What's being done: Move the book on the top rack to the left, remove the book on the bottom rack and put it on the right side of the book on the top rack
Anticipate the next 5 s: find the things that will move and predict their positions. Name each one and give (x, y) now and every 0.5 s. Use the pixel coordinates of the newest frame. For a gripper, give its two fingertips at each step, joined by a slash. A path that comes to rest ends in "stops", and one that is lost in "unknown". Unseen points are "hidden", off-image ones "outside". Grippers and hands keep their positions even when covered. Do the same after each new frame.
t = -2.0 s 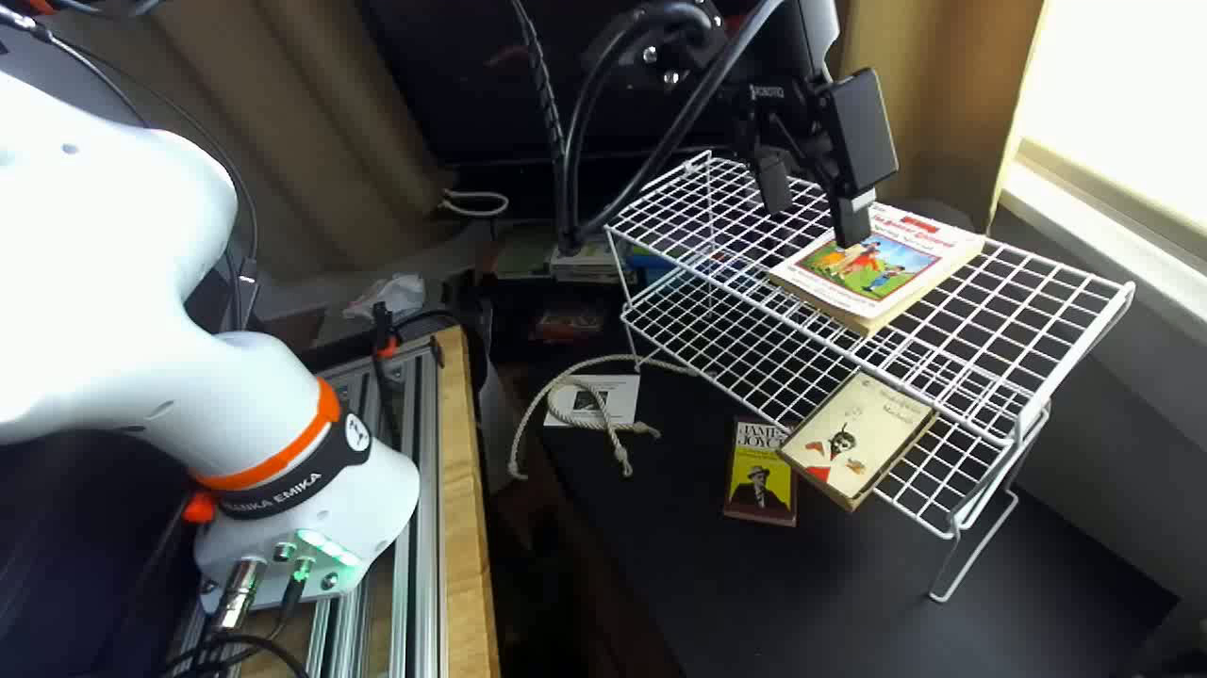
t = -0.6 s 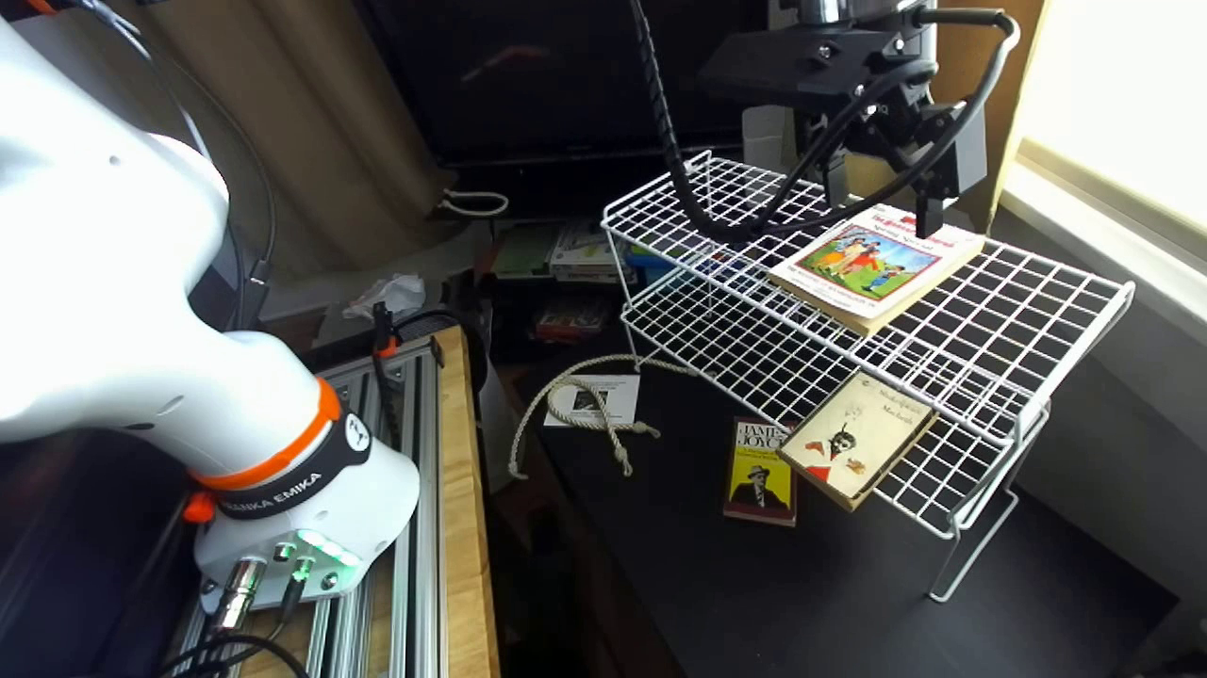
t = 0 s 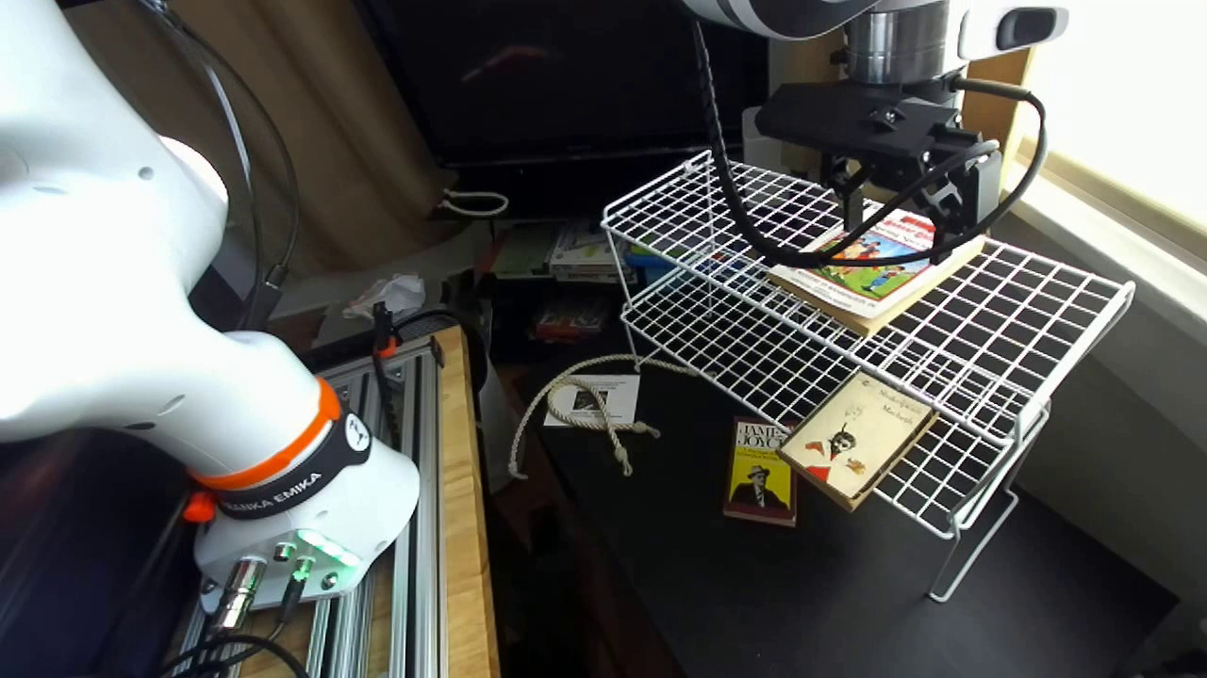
book with colorful illustrated cover: (875, 264) (875, 264) (875, 264) (871, 262) (859, 255) (843, 248) (822, 235) stops
gripper: (939, 259)/(857, 230) (936, 279)/(859, 248) (929, 288)/(858, 252) (925, 294)/(855, 254) (916, 283)/(846, 247) (885, 269)/(818, 236) (865, 264)/(799, 231) (881, 265)/(808, 236) (860, 280)/(784, 246) (836, 337)/(768, 286) (843, 329)/(775, 280)

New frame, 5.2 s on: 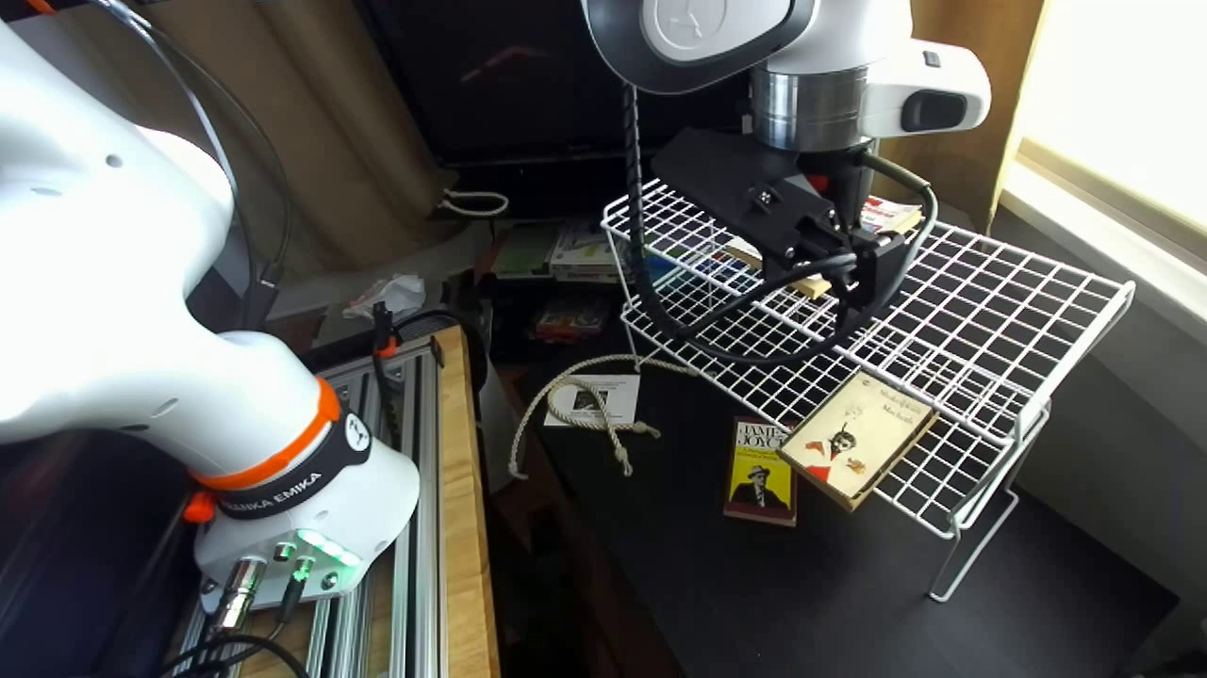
gripper: (844, 329)/(775, 280) (819, 374)/(764, 308) (787, 440)/(748, 358) (772, 466)/(747, 386) (775, 474)/(754, 398) (778, 484)/(762, 409) (791, 491)/(781, 420) (807, 497)/(800, 429) (822, 495)/(817, 429) (823, 479)/(820, 439) (822, 464)/(822, 443)

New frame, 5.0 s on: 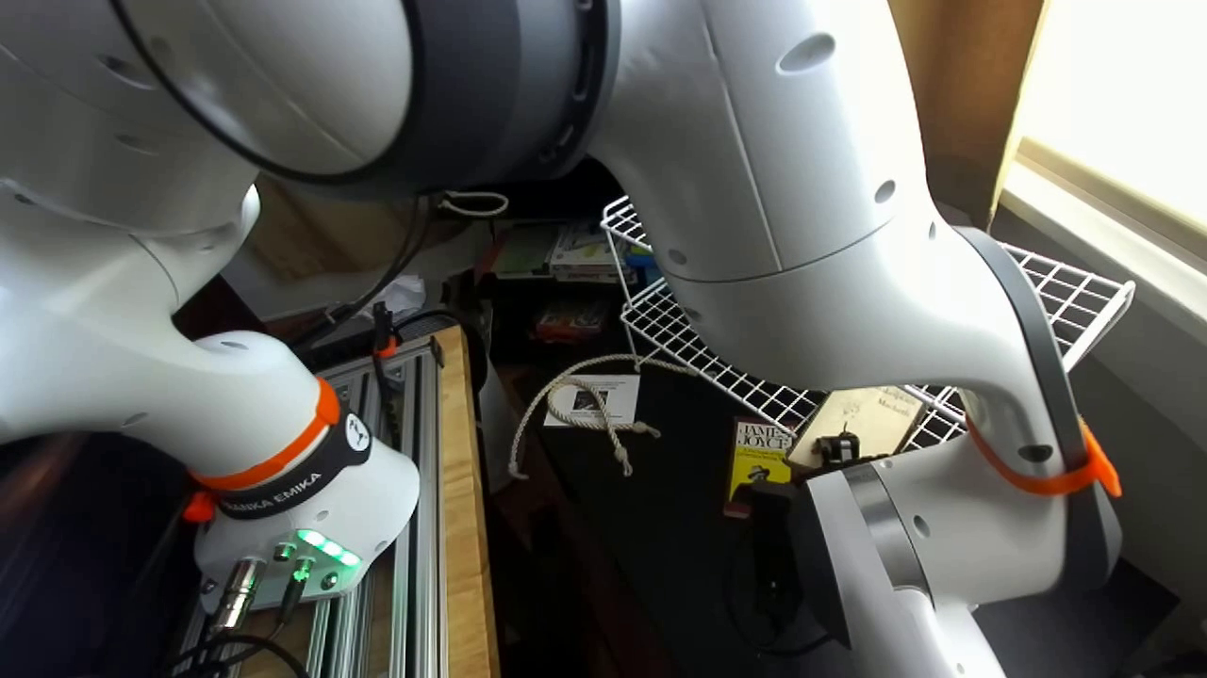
cream book with red figure: (858, 426) (862, 423) (866, 422) (855, 422) (823, 423) (790, 426) (755, 439) (738, 454) (734, 454) hidden hidden
gripper: (822, 464)/(822, 443) (825, 477)/(826, 449) (829, 470)/(830, 458) (822, 460)/(821, 448) (794, 463)/(793, 451) (761, 463)/(759, 451) (721, 474)/(719, 460) (699, 487)/(697, 472) (701, 486)/(699, 471) (693, 503)/(691, 486) (694, 484)/(691, 467)

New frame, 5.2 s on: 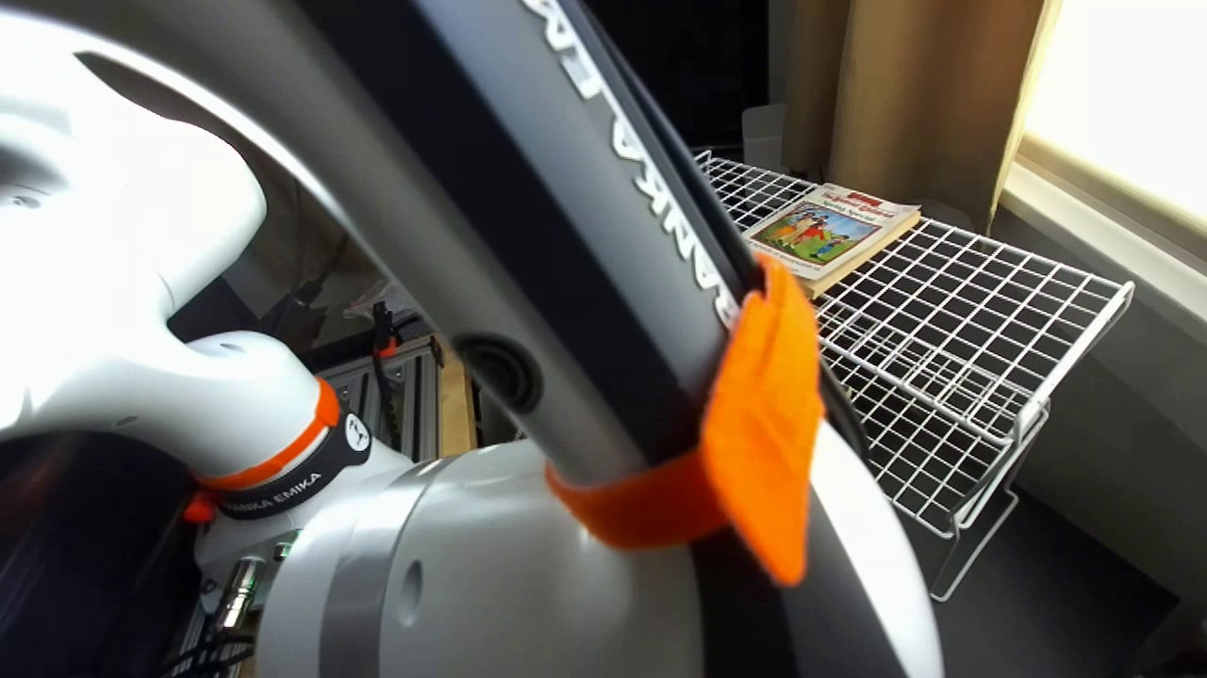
gripper: (695, 476)/(691, 459) (697, 459)/(691, 442) (696, 434)/(690, 417) (726, 413)/(720, 396) (760, 380)/(755, 363) (808, 366)/(806, 348) (841, 330)/(840, 312) (857, 313)/(856, 296) (891, 306)/(891, 289) (895, 295)/(895, 279) (895, 313)/(897, 275)

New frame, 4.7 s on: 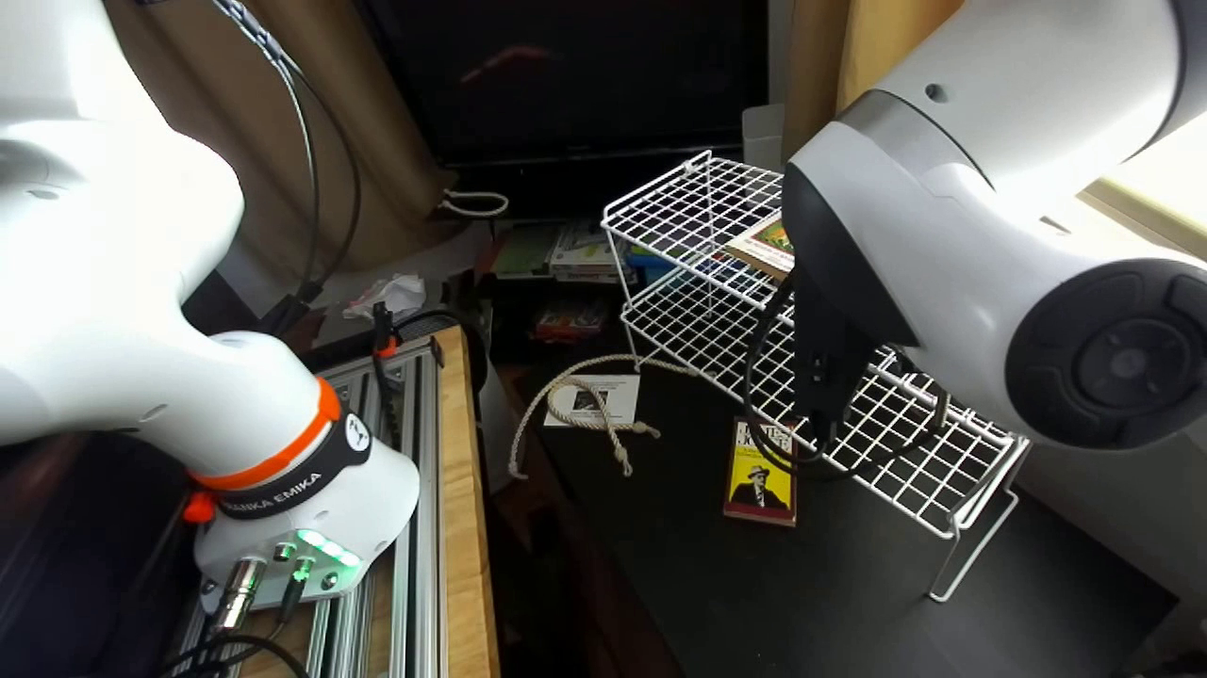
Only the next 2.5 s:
gripper: (894, 298)/(895, 279) (896, 327)/(899, 266) (894, 340)/(901, 251) (898, 331)/(902, 237) (936, 336)/(910, 239) (955, 279)/(893, 193)

